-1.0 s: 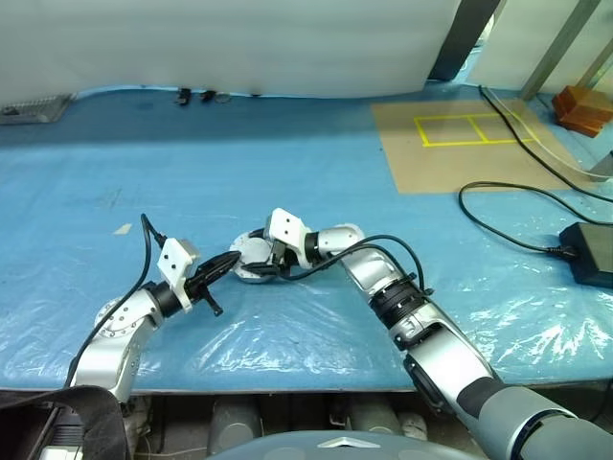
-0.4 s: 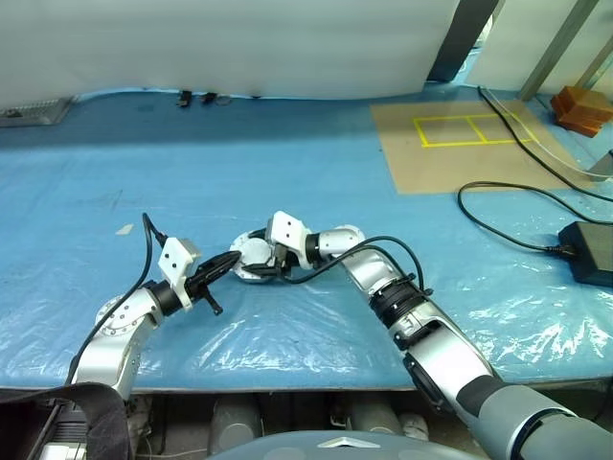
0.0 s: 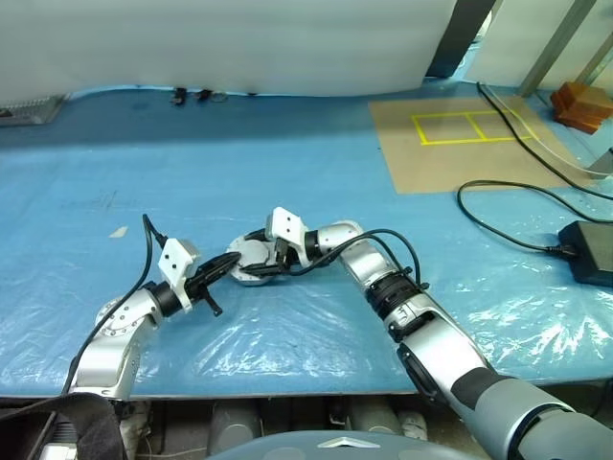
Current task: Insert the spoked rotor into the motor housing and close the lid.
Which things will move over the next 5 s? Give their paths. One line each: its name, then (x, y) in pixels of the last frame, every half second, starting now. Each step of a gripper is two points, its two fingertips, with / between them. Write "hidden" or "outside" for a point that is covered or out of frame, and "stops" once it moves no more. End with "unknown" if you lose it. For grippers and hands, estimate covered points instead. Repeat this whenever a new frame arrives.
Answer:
round silver motor housing with lid: (251, 260) (248, 261) (250, 260) (253, 259) (255, 258) (256, 258) (258, 258) (257, 257) (253, 256) (253, 245) (260, 219)
left gripper: (238, 253)/(240, 255) (238, 255)/(241, 257) (239, 255)/(242, 257) (240, 254)/(243, 256) (243, 251)/(246, 253) (253, 248)/(257, 250) (255, 247)/(259, 249) (251, 244)/(255, 246) (243, 241)/(247, 243) (236, 230)/(238, 234) (231, 214)/(231, 221)
right gripper: (244, 237)/(239, 269) (240, 239)/(237, 273) (241, 238)/(240, 271) (244, 237)/(243, 268) (245, 236)/(244, 268) (262, 226)/(256, 258) (282, 213)/(270, 245) (284, 230)/(273, 248) (270, 243)/(264, 246) (270, 240)/(268, 235) (278, 218)/(277, 210)

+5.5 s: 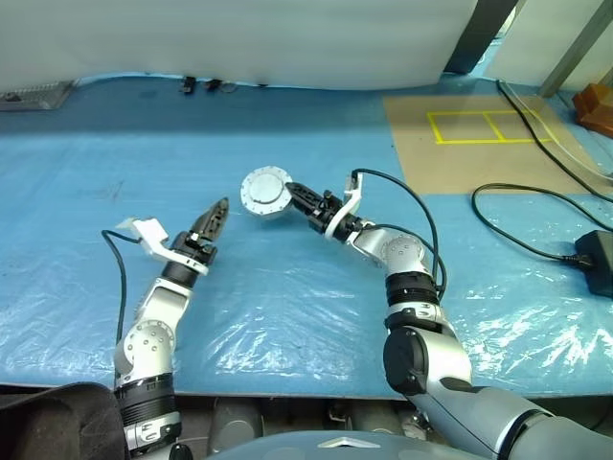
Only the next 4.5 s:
round silver motor housing with lid: (267, 193) (254, 193) (241, 194) (238, 191) (203, 191) (152, 191) (125, 200) (107, 214) (99, 223) (104, 222)
left gripper: (226, 198)/(223, 208) (246, 192)/(240, 206) (262, 184)/(254, 202) (259, 181)/(252, 198) (221, 177)/(217, 194) (166, 174)/(167, 193) (137, 179)/(140, 201) (123, 186)/(129, 213) (141, 202)/(155, 224) (205, 207)/(236, 219)
right gripper: (286, 195)/(285, 184) (276, 195)/(275, 184) (265, 196)/(263, 184) (267, 191)/(264, 179) (272, 185)/(267, 174) (272, 183)/(268, 174) (272, 182)/(268, 173) (272, 183)/(268, 175) (275, 190)/(267, 188) (285, 206)/(266, 217)

